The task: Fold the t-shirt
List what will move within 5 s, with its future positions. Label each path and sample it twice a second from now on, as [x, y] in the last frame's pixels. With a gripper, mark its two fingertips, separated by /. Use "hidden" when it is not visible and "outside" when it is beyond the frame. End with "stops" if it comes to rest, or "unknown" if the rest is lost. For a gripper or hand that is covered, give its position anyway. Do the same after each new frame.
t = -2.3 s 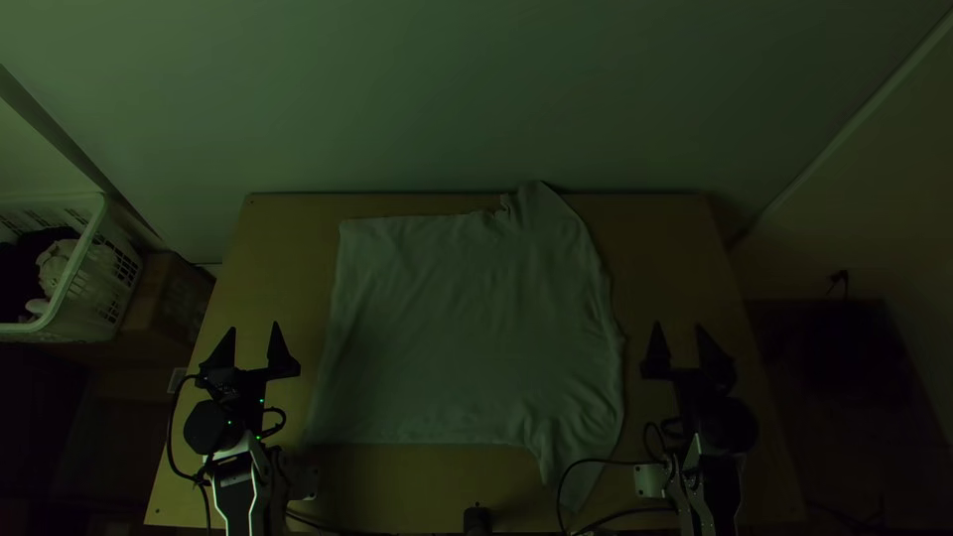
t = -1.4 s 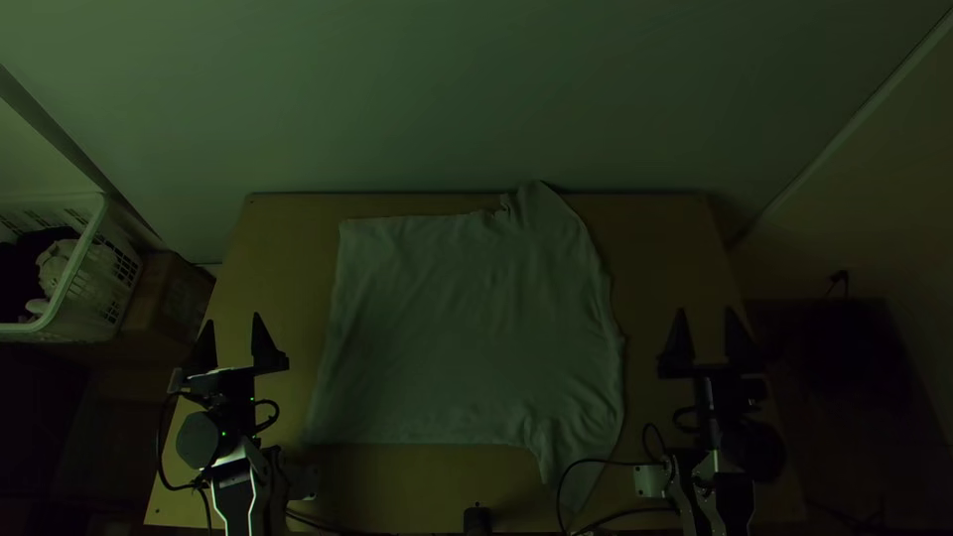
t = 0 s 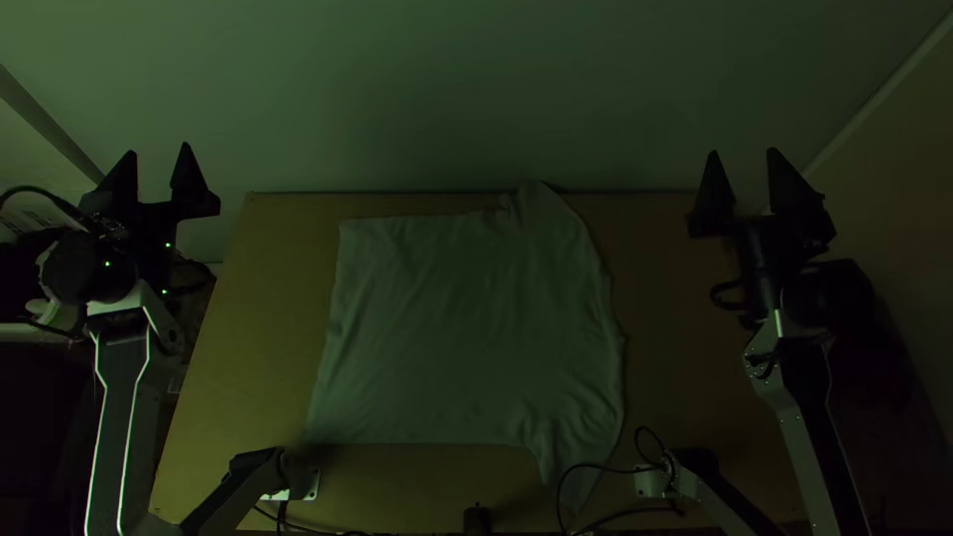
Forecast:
robot's left gripper: [133, 145]/[196, 137] [213, 138]/[264, 132] [256, 167]/[298, 159] [292, 198]/[329, 192] [312, 218]/[347, 215] [320, 220]/[355, 220] stops
robot's right gripper: [706, 145]/[770, 142] [657, 127]/[709, 130] [620, 146]/[665, 151] [590, 179]/[630, 184] [580, 187]/[617, 192] [578, 188]/[615, 195] [578, 189]/[614, 195] [580, 199]/[615, 207] [571, 205]/[604, 212] [560, 214]/[593, 220] [565, 211]/[598, 217]

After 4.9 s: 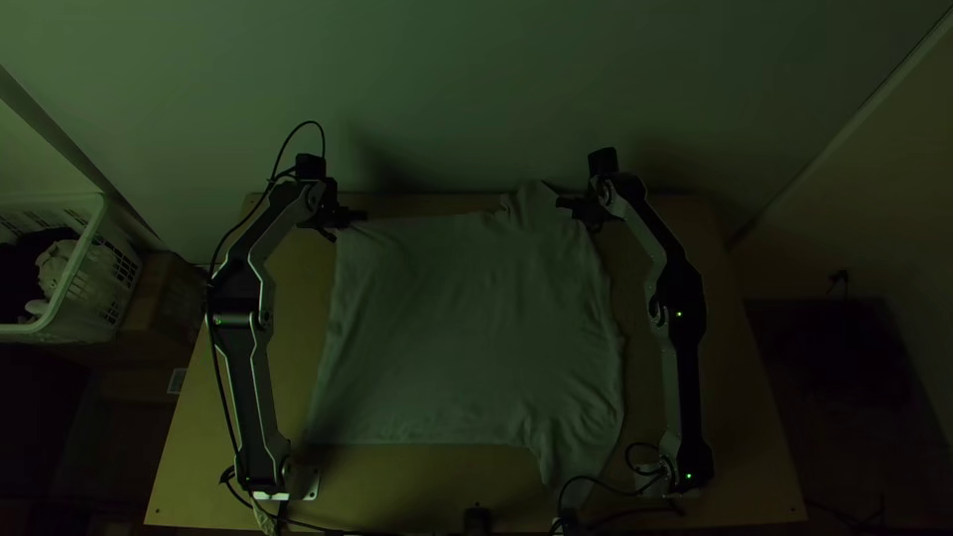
light grey t-shirt: [475, 331] [475, 331] [475, 330] [475, 334] [475, 343] [475, 352] stops
robot's left gripper: [325, 221]/[359, 222] [319, 219]/[354, 220] [316, 207]/[352, 206] [316, 218]/[351, 218] [309, 234]/[345, 232] [304, 260]/[340, 258] [305, 282]/[341, 280] [303, 272]/[338, 270] [285, 279]/[322, 277] [282, 333]/[320, 338] [276, 403]/[313, 419]
robot's right gripper: [563, 211]/[595, 218] [573, 211]/[606, 219] [580, 207]/[613, 215] [586, 212]/[621, 219] [584, 235]/[621, 240] [587, 268]/[625, 272] [584, 295]/[622, 298] [588, 291]/[627, 294] [598, 295]/[641, 297] [608, 356]/[653, 355] [605, 392]/[649, 388]

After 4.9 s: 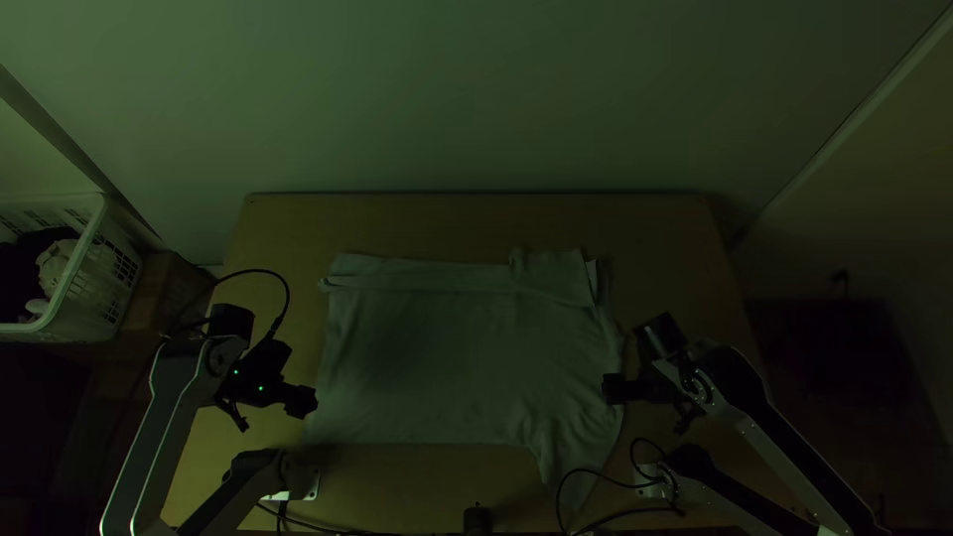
light grey t-shirt: [475, 357] [475, 357] [475, 357] [475, 357] [475, 357] [475, 357] [476, 356] [478, 352] [481, 343] [481, 331] [478, 318]
robot's left gripper: [279, 395]/[317, 407] [280, 415]/[314, 438] [280, 425]/[309, 453] [293, 417]/[318, 449] [297, 409]/[323, 440] [296, 409]/[322, 438] [307, 406]/[311, 410] [308, 393]/[308, 393] [308, 362]/[308, 362] [293, 322]/[320, 342] [309, 300]/[309, 300]
robot's right gripper: [605, 389]/[650, 385] [597, 410]/[640, 408] [595, 417]/[637, 415] [594, 424]/[637, 423] [592, 436]/[635, 437] [584, 444]/[627, 444] [584, 451]/[625, 447] [584, 430]/[627, 428] [591, 403]/[633, 403] [594, 360]/[636, 362] [591, 324]/[632, 327]

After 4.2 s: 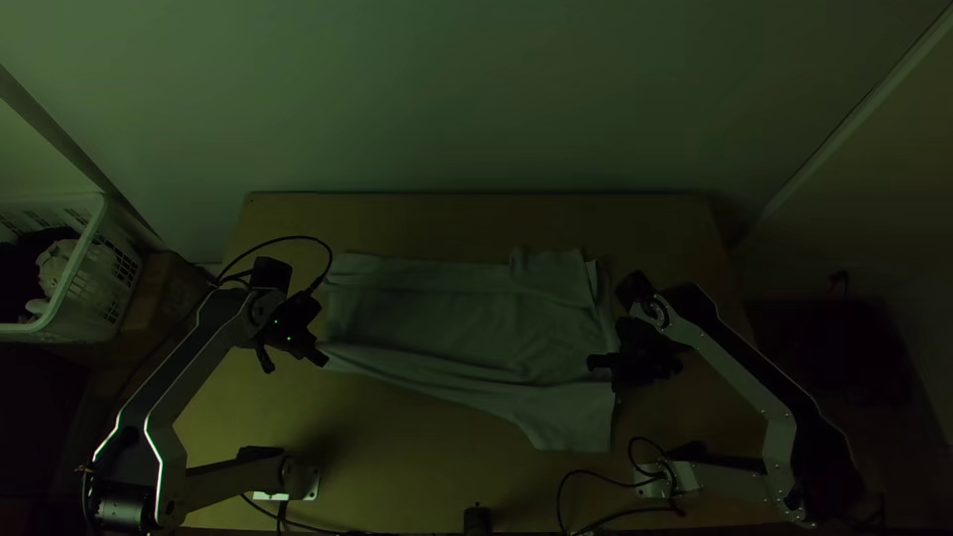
light grey t-shirt: [482, 338] [479, 326] [476, 313] [474, 301] stops
robot's left gripper: [308, 346]/[308, 346] [307, 320]/[307, 320] [312, 289]/[312, 289] [321, 266]/[321, 266] [326, 257]/[326, 257] [312, 251]/[343, 267] [304, 252]/[334, 258] [305, 281]/[329, 279] [311, 291]/[332, 287] [348, 290]/[368, 287] [363, 282]/[388, 281]
robot's right gripper: [591, 389]/[633, 389] [593, 343]/[635, 345] [589, 310]/[629, 313] [583, 282]/[621, 286] [577, 264]/[613, 268] [580, 264]/[615, 269] [601, 234]/[639, 242] [625, 205]/[665, 217] [628, 201]/[669, 213] [624, 207]/[665, 218] [626, 218]/[668, 229]

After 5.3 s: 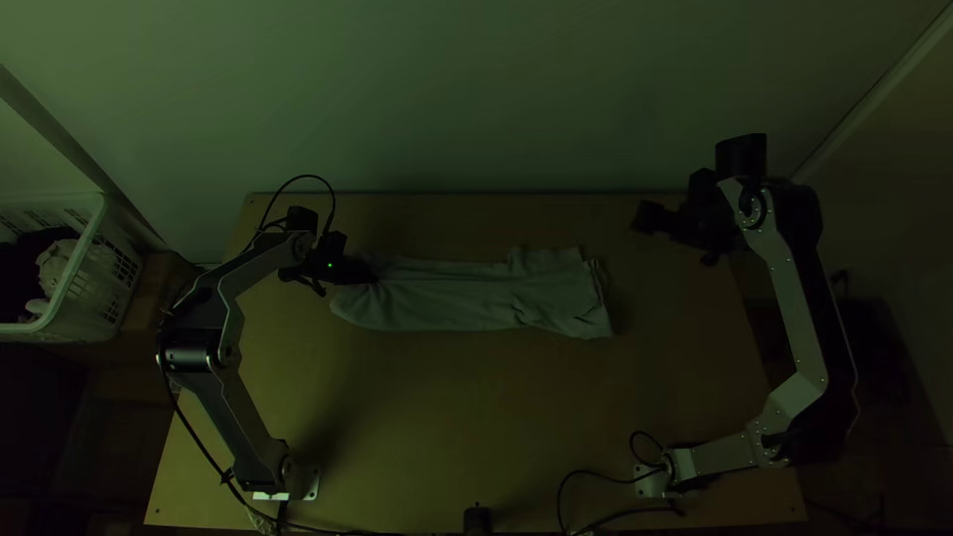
light grey t-shirt: [475, 295] [438, 295] [402, 295] [411, 288] [440, 284] [459, 291] [466, 293] stops
robot's left gripper: [358, 283]/[384, 282] [298, 290]/[329, 286] [269, 275]/[306, 278] [299, 243]/[340, 254] [377, 230]/[417, 245] [440, 248]/[478, 264] [491, 252]/[529, 266] [465, 198]/[506, 207] [371, 145]/[420, 150] [231, 144]/[288, 142] [145, 210]/[207, 197]
robot's right gripper: [627, 223]/[669, 235] [626, 228]/[668, 239] [635, 231]/[678, 242] [646, 245]/[689, 257] [653, 263]/[696, 275] [652, 282]/[695, 294] [648, 299]/[690, 311] [649, 277]/[693, 287] [668, 219]/[716, 227] [720, 173]/[782, 176] [758, 236]/[828, 235]

